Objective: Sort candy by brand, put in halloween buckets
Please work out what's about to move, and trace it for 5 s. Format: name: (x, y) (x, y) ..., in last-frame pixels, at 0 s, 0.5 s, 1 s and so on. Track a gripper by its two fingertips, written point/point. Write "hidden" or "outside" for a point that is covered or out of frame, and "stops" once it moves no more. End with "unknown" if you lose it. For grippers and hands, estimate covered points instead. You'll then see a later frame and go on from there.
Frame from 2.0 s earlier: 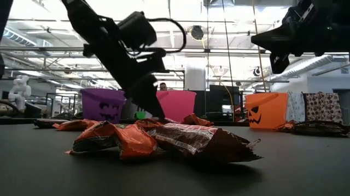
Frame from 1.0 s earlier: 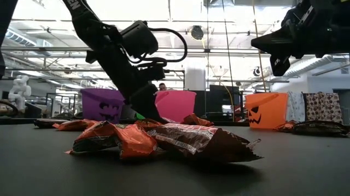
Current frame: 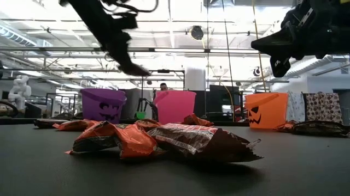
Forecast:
brown wrapped candy bar: (52, 124) (52, 124) (52, 124) (52, 124) (52, 124) (52, 124) (52, 124) (54, 123) (72, 105) (100, 84) (105, 79)
left gripper: (132, 71)/(130, 70) (115, 77)/(115, 75) (98, 83)/(100, 81) (74, 95)/(77, 93) (54, 106)/(58, 105) (51, 116)/(56, 115) (48, 126)/(54, 124) (49, 128)/(54, 126) (66, 108)/(69, 107) (95, 88)/(98, 86) (101, 85)/(103, 83)

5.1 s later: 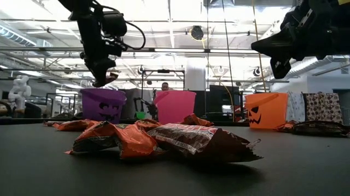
brown wrapped candy bar: hidden hidden hidden hidden hidden hidden hidden hidden (324, 79) (293, 69) (264, 64)
left gripper: (101, 85)/(103, 83) (101, 87)/(103, 84) (122, 79)/(126, 76) (150, 26)/(154, 23) (175, 30)/(178, 24) (185, 48)/(188, 41) (187, 51)/(189, 43) (192, 34)/(194, 27) (224, 33)/(223, 15) (248, 35)/(249, 22) (255, 39)/(257, 28)
right gripper: (251, 45)/(252, 48) (251, 45)/(252, 48) (267, 14)/(268, 19) (272, 9)/(273, 15) outside outside outside outside (312, 90)/(302, 76) (282, 76)/(276, 65) (262, 69)/(259, 61)

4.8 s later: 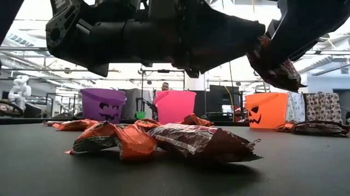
brown wrapped candy bar: (275, 64) (249, 64) (223, 65) (196, 67) (162, 74) (129, 81) hidden hidden hidden hidden hidden
left gripper: (263, 37)/(265, 26) (243, 42)/(244, 32) (223, 46)/(224, 38) (200, 52)/(201, 44) (165, 59)/(167, 54) (131, 67)/(133, 63) (110, 72)/(113, 70) (124, 58)/(126, 54) outside outside (212, 118)/(237, 102)
right gripper: (265, 68)/(260, 59) (258, 70)/(257, 63) (251, 73)/(254, 68) (243, 74)/(249, 71) (230, 71)/(234, 70) (216, 67)/(220, 68) (208, 65)/(211, 68) (209, 71)/(212, 73) (210, 71)/(219, 72) (211, 72)/(218, 73) (213, 73)/(217, 75)

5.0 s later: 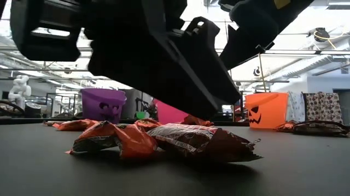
brown wrapped candy bar: (202, 143) (209, 144) (217, 146) (185, 139) (182, 139) (190, 143) (192, 143) (217, 121) (140, 56) (110, 63) hidden
orange wrapped candy: (114, 140) (114, 140) (114, 140) (102, 139) (99, 139) stops
left gripper: (212, 118)/(237, 102) (209, 144)/(238, 125) (207, 171)/(238, 148) (186, 114)/(210, 107) (169, 80)/(193, 80) (183, 163)/(217, 140) (196, 166)/(223, 149) (226, 113)/(233, 102) (151, 32)/(155, 27) (125, 54)/(127, 51) (119, 63)/(121, 60)
right gripper: (213, 73)/(217, 75) (213, 73)/(217, 75) (213, 73)/(217, 75) (212, 73)/(216, 75) (212, 73)/(215, 76) (212, 73)/(215, 76) (212, 73)/(215, 76) (212, 73)/(215, 76) (212, 73)/(215, 76) (212, 73)/(221, 74) (202, 81)/(209, 82)

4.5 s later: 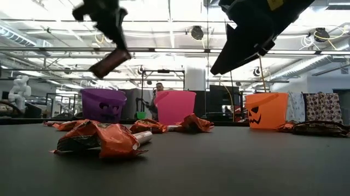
left gripper: (125, 54)/(127, 51) (119, 63)/(121, 60) (112, 72)/(115, 69) (102, 76)/(104, 73) (48, 52)/(59, 49) (0, 98)/(3, 87) (0, 122)/(4, 111) (0, 143)/(3, 132) (0, 152)/(0, 142) (0, 146)/(0, 138) (0, 91)/(4, 87)
right gripper: (212, 73)/(221, 74) (202, 81)/(209, 82) (192, 88)/(197, 90) (186, 92)/(190, 95) stops

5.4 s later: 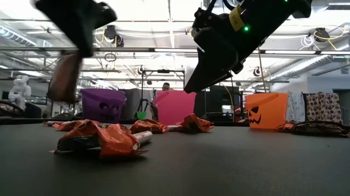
brown wrapped candy bar: (66, 77) (113, 53) (108, 70) (104, 84) hidden hidden hidden hidden hidden hidden hidden
brown wrapped candy bar: (320, 128) (320, 128) (320, 128) (320, 128) (320, 128) (320, 128) (316, 128) (230, 88) (137, 53) (107, 72) hidden
left gripper: (84, 57)/(91, 54) (117, 45)/(121, 42) (111, 63)/(114, 61) (107, 78)/(110, 75) (108, 74)/(112, 72) (120, 45)/(117, 36) (121, 44)/(117, 34) (115, 66)/(112, 57) (107, 88)/(106, 81) (101, 97)/(100, 90) (101, 97)/(100, 90)
right gripper: (184, 90)/(188, 93) (199, 101)/(203, 103) (230, 108)/(230, 107) (264, 114)/(260, 110) (307, 117)/(302, 114) (323, 133)/(316, 130) (319, 136)/(315, 133) (229, 93)/(229, 92) (133, 53)/(137, 55) (104, 72)/(109, 73) (106, 79)/(112, 81)

